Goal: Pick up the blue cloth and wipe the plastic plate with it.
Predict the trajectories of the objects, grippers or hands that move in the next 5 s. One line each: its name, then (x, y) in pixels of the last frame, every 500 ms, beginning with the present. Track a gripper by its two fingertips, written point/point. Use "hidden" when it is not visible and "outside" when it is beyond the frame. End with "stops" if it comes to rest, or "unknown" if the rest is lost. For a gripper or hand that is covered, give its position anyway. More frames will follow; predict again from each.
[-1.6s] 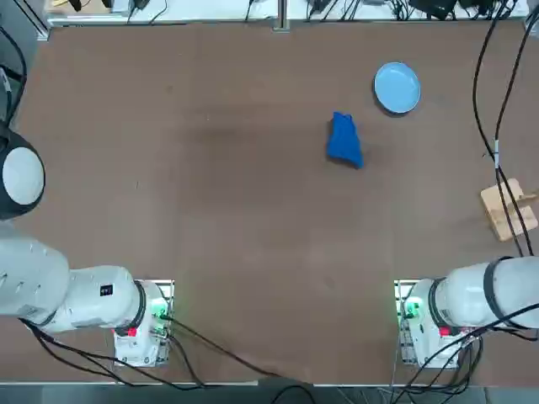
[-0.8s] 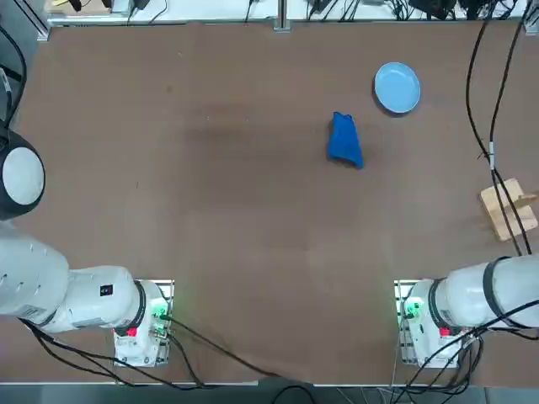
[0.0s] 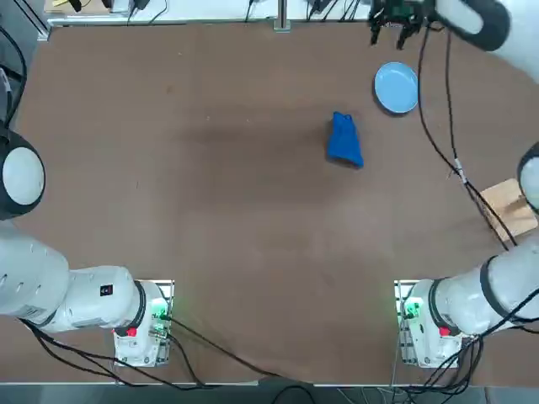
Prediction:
right gripper: (373, 44)/(399, 49) (356, 67)/(379, 74) (342, 92)/(362, 101) (334, 121)/(354, 129) (329, 134)/(349, 142) (328, 138)/(348, 146) (329, 140)/(347, 147) (334, 141)/(344, 146) (337, 140)/(343, 143) (338, 138)/(343, 140) (342, 127)/(347, 130)

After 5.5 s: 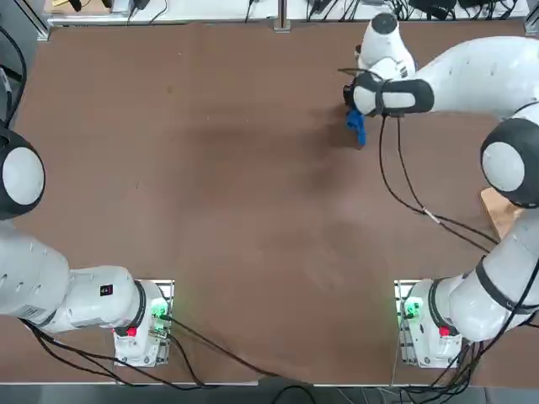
blue cloth: (355, 118) (373, 102) (392, 85) (406, 74) (409, 77) (411, 79) (412, 82) (412, 86) (411, 89) stops
right gripper: (349, 109)/(355, 111) (368, 92)/(374, 94) (387, 75)/(393, 77) (402, 63)/(408, 65) (405, 68)/(411, 69) (407, 70)/(413, 72) (407, 74)/(413, 76) (407, 80)/(413, 82) (406, 85)/(412, 87) stops

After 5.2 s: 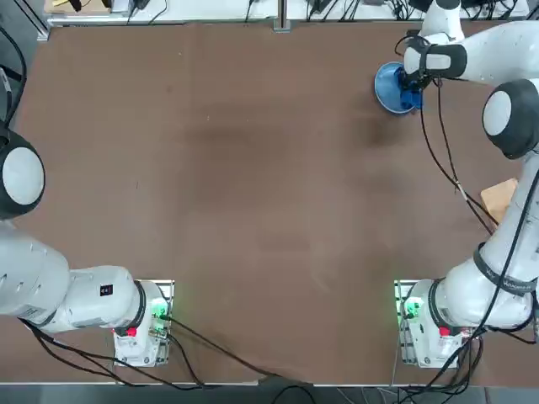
blue cloth: (409, 90) (402, 90) (397, 89) (401, 85) (404, 80) (405, 82) (403, 83) (398, 83) (394, 83) (394, 85) (397, 87)
right gripper: (404, 88)/(410, 90) (397, 87)/(402, 89) (392, 85)/(398, 87) (395, 81)/(401, 82) (399, 77)/(405, 78) (399, 79)/(405, 80) (396, 80)/(402, 82) (391, 80)/(397, 82) (386, 79)/(392, 81) (387, 81)/(393, 83) (389, 84)/(395, 85)

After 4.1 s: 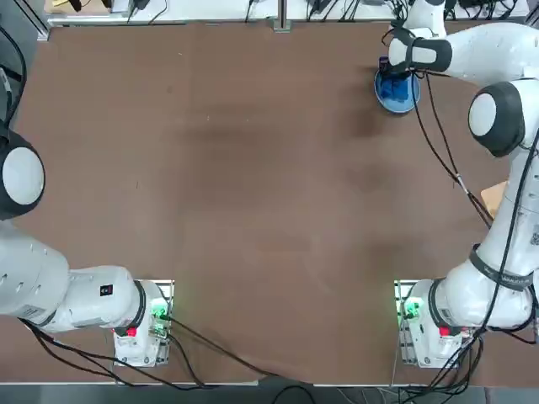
blue cloth: (392, 83) (395, 86) (398, 88) (400, 90) (393, 87) (392, 81) (401, 79) (405, 82) (399, 87) (393, 89) (392, 83)
right gripper: (385, 79)/(391, 81) (387, 82)/(393, 83) (390, 84)/(396, 86) (392, 87)/(398, 88) (386, 83)/(392, 84) (385, 77)/(391, 78) (396, 74)/(402, 76) (400, 80)/(406, 81) (393, 86)/(399, 87) (387, 88)/(393, 89) (386, 79)/(392, 81)

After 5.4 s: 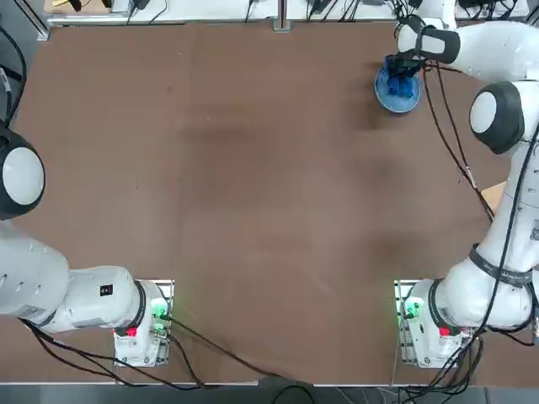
blue cloth: (399, 80) (403, 84) (401, 88) (396, 85) (397, 80) (407, 82) (408, 78) (407, 72) (389, 69) (376, 80) (367, 105)
right gripper: (392, 76)/(398, 77) (397, 80)/(403, 82) (395, 83)/(401, 85) (391, 81)/(397, 82) (393, 76)/(399, 78) (403, 77)/(408, 78) (409, 68)/(415, 70) (408, 61)/(414, 62) (390, 56)/(396, 58) (376, 67)/(382, 69) (366, 93)/(371, 95)

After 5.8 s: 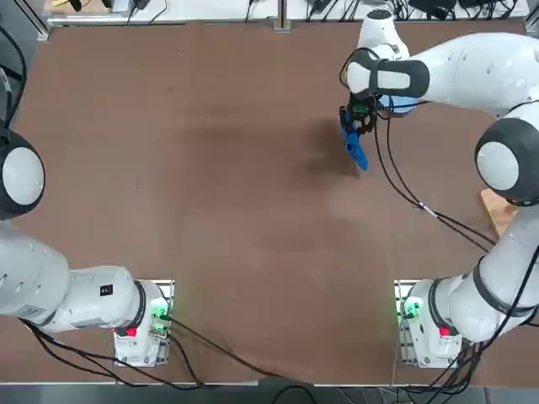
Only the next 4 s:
blue cloth: (353, 143) (355, 149) (350, 153) stops
right gripper: (350, 132)/(356, 134) (351, 137)/(360, 140) (345, 134)/(364, 139) (358, 116)/(379, 120) (377, 92)/(399, 95) (397, 69)/(419, 71) (417, 49)/(443, 49) outside outside

